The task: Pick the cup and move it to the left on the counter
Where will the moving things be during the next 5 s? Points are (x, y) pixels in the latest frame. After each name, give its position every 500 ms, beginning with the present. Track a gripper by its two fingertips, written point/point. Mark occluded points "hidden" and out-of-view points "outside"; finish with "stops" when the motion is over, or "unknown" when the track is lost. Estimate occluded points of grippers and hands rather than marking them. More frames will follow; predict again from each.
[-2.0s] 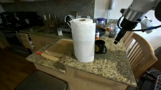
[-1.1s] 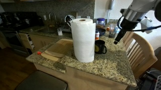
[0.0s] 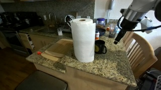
gripper: (119, 38)/(115, 43) (128, 25)/(122, 28) (141, 12)/(134, 12) (139, 8)/(130, 7) (133, 11)/(125, 10) (133, 13)/(124, 12) (128, 23)/(120, 23) (127, 21)/(119, 19) (117, 22)/(109, 21) (118, 22)/(110, 21) (120, 23)/(112, 22)

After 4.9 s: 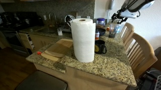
clear plastic cup with dark base: (113, 31) (113, 31) (113, 31) (113, 31) (113, 31) (114, 31) (114, 30) (114, 31) (115, 24) (125, 8) (138, 1)
gripper: (120, 23)/(112, 22) (123, 24)/(115, 24) (124, 24)/(116, 24) (117, 26)/(109, 25) (116, 27)/(109, 25) (116, 27)/(109, 26) (114, 28)/(110, 27) (112, 27)/(111, 27) (111, 24)/(110, 24) (124, 1)/(122, 0) outside

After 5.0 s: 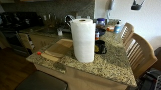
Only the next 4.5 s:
clear plastic cup with dark base: (138, 1) (132, 15) (133, 25) (131, 32) (128, 40) (126, 48) (126, 55) (123, 54) (122, 52) (122, 52)
gripper: outside (129, 9)/(128, 9) (130, 20)/(130, 21) (125, 26)/(125, 26) (110, 29)/(109, 30) (121, 44)/(119, 45) (122, 51)/(121, 52) (118, 44)/(116, 44) (121, 38)/(112, 41) (116, 17)/(106, 18)

